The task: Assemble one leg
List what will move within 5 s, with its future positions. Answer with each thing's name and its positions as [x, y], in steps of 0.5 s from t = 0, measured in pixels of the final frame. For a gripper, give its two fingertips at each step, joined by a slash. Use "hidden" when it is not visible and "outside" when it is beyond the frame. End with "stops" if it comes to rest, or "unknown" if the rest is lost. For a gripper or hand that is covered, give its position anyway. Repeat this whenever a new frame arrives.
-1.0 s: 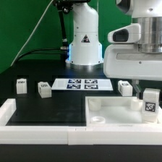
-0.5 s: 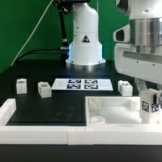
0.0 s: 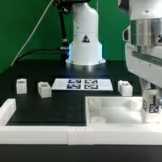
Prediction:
white table leg with tags: [152, 107] [152, 107] [152, 107] [150, 107] [148, 107] [150, 107] [151, 107] stops
gripper: [148, 98]/[158, 103] [139, 98]/outside [137, 100]/outside [134, 103]/outside [142, 102]/[155, 101] [143, 101]/[157, 103] [144, 100]/[155, 104] [148, 100]/[153, 105] [142, 98]/[161, 107] [138, 101]/outside [135, 103]/outside

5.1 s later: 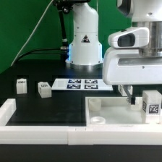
white table leg with tags: [152, 107] [151, 107] [151, 108] [151, 108] [152, 108] [152, 108] [152, 108] [152, 108] [149, 108] [147, 108] [142, 107]
white square tabletop: [122, 113] [122, 113] [122, 113] [122, 113] [122, 113] [122, 113] [122, 113] [122, 113] [121, 113] [119, 112] [117, 112]
gripper: [135, 104]/outside [141, 104]/[159, 103] [143, 103]/[158, 104] [146, 102]/[157, 106] [151, 102]/[154, 106] [149, 100]/[156, 109] [142, 100]/outside [133, 103]/outside [131, 105]/outside [139, 105]/[153, 104] [139, 103]/[153, 105]

